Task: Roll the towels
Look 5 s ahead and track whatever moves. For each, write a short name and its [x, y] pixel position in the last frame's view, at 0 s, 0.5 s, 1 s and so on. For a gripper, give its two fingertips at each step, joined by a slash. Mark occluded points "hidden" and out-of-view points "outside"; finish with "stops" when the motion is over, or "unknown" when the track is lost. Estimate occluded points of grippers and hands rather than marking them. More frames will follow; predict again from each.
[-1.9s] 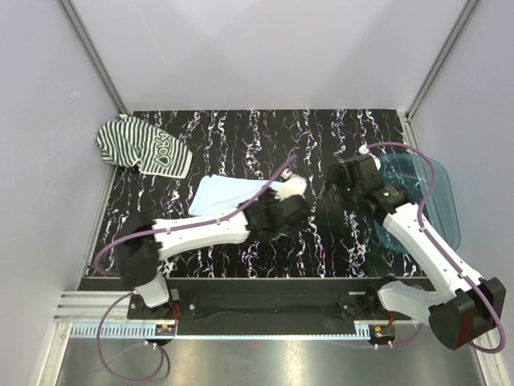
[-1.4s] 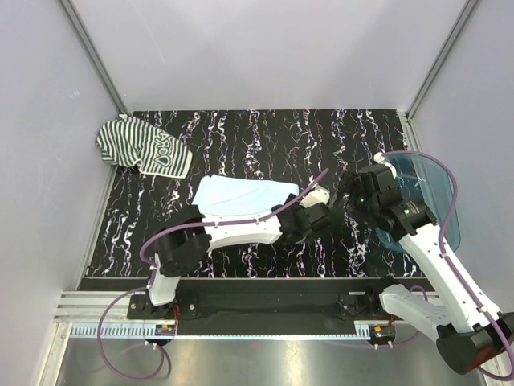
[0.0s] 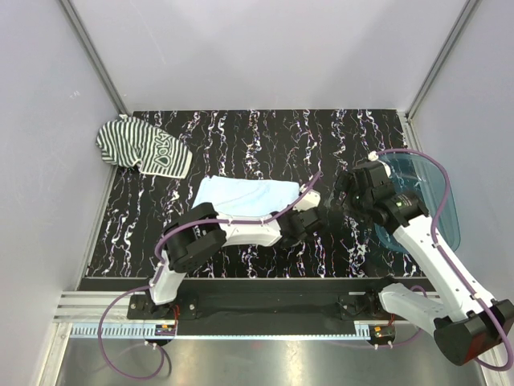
light blue towel: [245, 202] [241, 205] [240, 208] [241, 211] [239, 213] stops
robot's left gripper: [293, 225]/[293, 225] [276, 235]/[276, 235] [278, 236]/[278, 236] [269, 234]/[269, 234] [260, 234]/[260, 234] [249, 238]/[249, 238] [248, 239]/[248, 239] [248, 238]/[248, 238] [247, 238]/[247, 238] [230, 240]/[240, 237] [254, 227]/[265, 230]
robot's right gripper: [327, 203]/[352, 214] [318, 200]/[341, 210] [303, 203]/[324, 213] [297, 208]/[312, 217] [283, 210]/[299, 219] [276, 197]/[288, 203] [263, 208]/[265, 209] stops

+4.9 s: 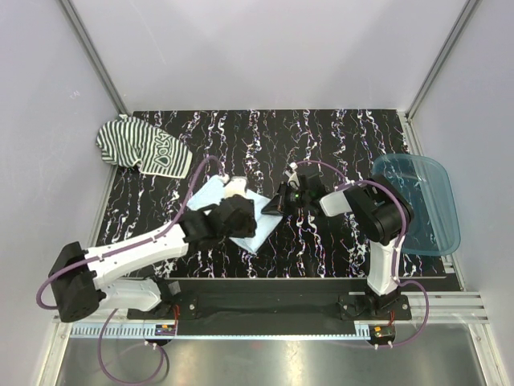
light blue towel: [235, 213] [235, 213] [236, 212] [236, 209] [236, 209] [247, 216] [257, 223] [256, 221] [250, 218] [246, 218] [244, 216]
robot's left gripper: [243, 223]/[255, 224] [256, 235]/[269, 239] [251, 238]/[264, 243] [245, 236]/[260, 242] [249, 236]/[251, 237] [262, 245]/[264, 246] [276, 254]/[278, 255] [270, 248]/[272, 247] [262, 244]/[264, 243] [259, 241]/[260, 240] [259, 239]/[260, 237]
robot's right gripper: [263, 211]/[263, 212] [264, 212]/[264, 212] [264, 212]/[264, 212] [264, 212]/[264, 212] [263, 210]/[263, 210] [279, 194]/[290, 198] [305, 171]/[326, 177] [304, 204]/[322, 212] [281, 217]/[296, 225] [269, 221]/[281, 226] [267, 221]/[270, 222]

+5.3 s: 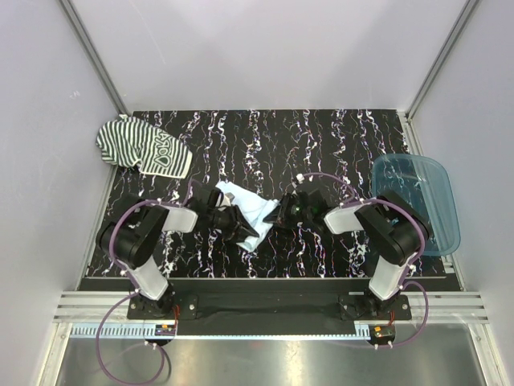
robot's left gripper: [255, 239]/[258, 235] [252, 222]/[261, 221] [263, 234]/[273, 239] [263, 241]/[273, 247] [261, 244]/[270, 250] [265, 246]/[267, 247] [265, 242]/[268, 243] [266, 244]/[268, 245] [263, 243]/[265, 243] [262, 239]/[264, 238] [260, 238]/[261, 237]
robot's right gripper: [265, 220]/[268, 221] [269, 222]/[272, 223] [276, 226]/[279, 227] [277, 228]/[280, 229] [276, 227]/[279, 228] [275, 227]/[278, 227] [285, 212]/[302, 218] [296, 199]/[315, 208] [287, 214]/[301, 223] [269, 224]/[282, 231] [264, 223]/[272, 228]

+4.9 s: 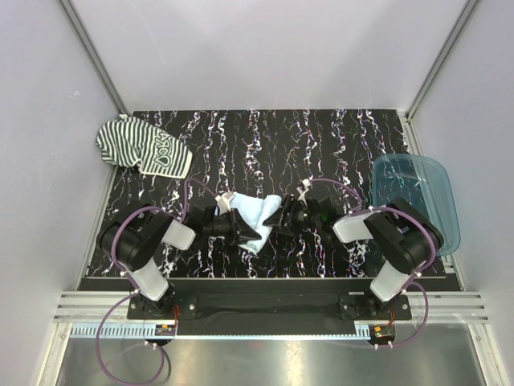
robot's left gripper: [260, 238]/[261, 237] [259, 238]/[260, 237] [243, 228]/[253, 226] [250, 228]/[261, 232] [259, 237]/[270, 244] [256, 239]/[267, 245] [261, 244]/[262, 244] [261, 243]/[262, 244] [257, 241]/[259, 241] [254, 240]/[255, 240] [251, 239]/[252, 239]
robot's right gripper: [264, 223]/[273, 229] [265, 224]/[267, 225] [265, 224]/[268, 225] [266, 227]/[269, 228] [267, 229]/[270, 230] [268, 230]/[270, 231] [267, 230]/[272, 231] [280, 209]/[298, 215] [290, 204]/[307, 212] [270, 217]/[284, 224] [257, 225]/[270, 232]

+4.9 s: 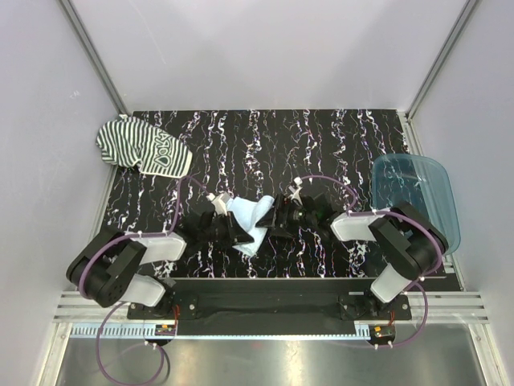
light blue towel: [248, 224] [248, 224] [249, 225] [250, 226] [251, 227] [253, 227] [255, 227] [260, 225] [264, 224] stops
robot's left gripper: [251, 239]/[252, 239] [250, 239]/[251, 239] [241, 236]/[247, 235] [250, 229]/[260, 233] [255, 245]/[266, 251] [254, 243]/[268, 251] [260, 245]/[264, 247] [264, 243]/[267, 245] [264, 242]/[267, 243] stops
robot's right gripper: [257, 225]/[270, 232] [258, 226]/[262, 228] [258, 226]/[261, 227] [264, 226]/[267, 227] [267, 230]/[270, 231] [268, 231]/[271, 231] [268, 230]/[271, 231] [273, 215]/[295, 220] [294, 191]/[315, 200] [281, 212]/[297, 221] [270, 221]/[284, 230]

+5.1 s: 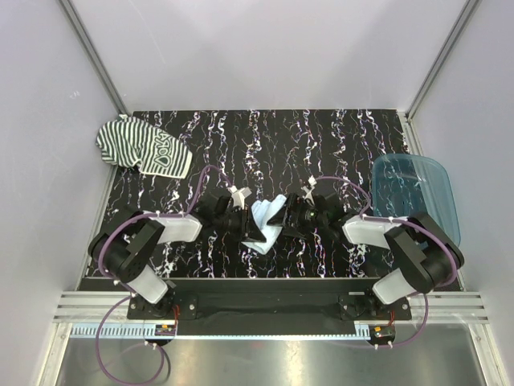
light blue towel: [264, 224] [264, 224] [263, 222] [263, 224] [263, 224] [264, 222] [266, 219] [268, 216] [270, 212] [267, 211] [264, 209]
robot's left gripper: [263, 240]/[265, 239] [263, 240]/[265, 239] [251, 236]/[259, 235] [255, 230]/[267, 236] [258, 238]/[271, 247] [255, 238]/[269, 247] [259, 238]/[264, 241] [260, 236]/[265, 239] [260, 230]/[265, 232] [260, 227]/[264, 227] [256, 227]/[259, 225]
robot's right gripper: [269, 223]/[283, 231] [269, 225]/[275, 229] [270, 224]/[274, 227] [272, 226]/[277, 229] [269, 227]/[275, 229] [269, 227]/[274, 229] [268, 225]/[275, 228] [276, 209]/[298, 216] [291, 196]/[312, 205] [277, 208]/[293, 217] [263, 212]/[277, 218]

